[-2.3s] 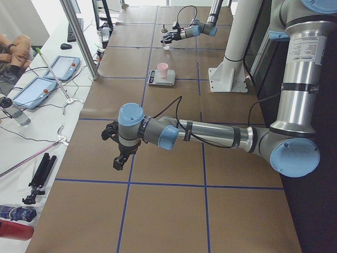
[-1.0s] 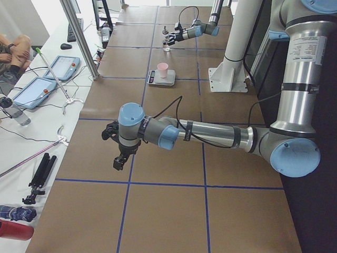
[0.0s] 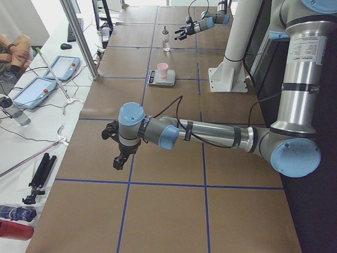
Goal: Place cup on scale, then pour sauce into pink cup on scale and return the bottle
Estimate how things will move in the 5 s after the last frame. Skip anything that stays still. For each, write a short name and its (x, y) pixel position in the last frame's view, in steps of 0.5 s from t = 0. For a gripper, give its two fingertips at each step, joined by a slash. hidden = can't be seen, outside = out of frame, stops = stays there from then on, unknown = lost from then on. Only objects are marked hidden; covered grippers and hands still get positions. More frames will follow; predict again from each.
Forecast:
robot's left gripper: (121, 168)/(133, 154) (123, 169)/(135, 155) (123, 170)/(135, 155) (123, 169)/(135, 155) (122, 166)/(135, 152) (122, 166)/(135, 152) (123, 167)/(136, 153) (127, 172)/(139, 157) (136, 180)/(146, 164) (142, 186)/(150, 169) (145, 189)/(154, 171)
robot's right gripper: (175, 39)/(176, 33) (176, 28)/(176, 22) (174, 23)/(174, 17) (168, 14)/(169, 8) (166, 6)/outside (169, 1)/outside outside outside (179, 0)/outside (179, 2)/outside (177, 4)/outside

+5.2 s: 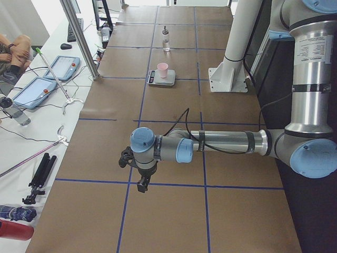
robot's left gripper: (146, 189)/(154, 171) (146, 188)/(154, 171) (146, 189)/(153, 171) (144, 187)/(151, 169) (143, 184)/(149, 165) (141, 187)/(145, 167) stops
robot's right gripper: (176, 5)/(176, 1) (174, 5)/(175, 1) (173, 5)/(173, 1) (170, 5)/(171, 1) stops

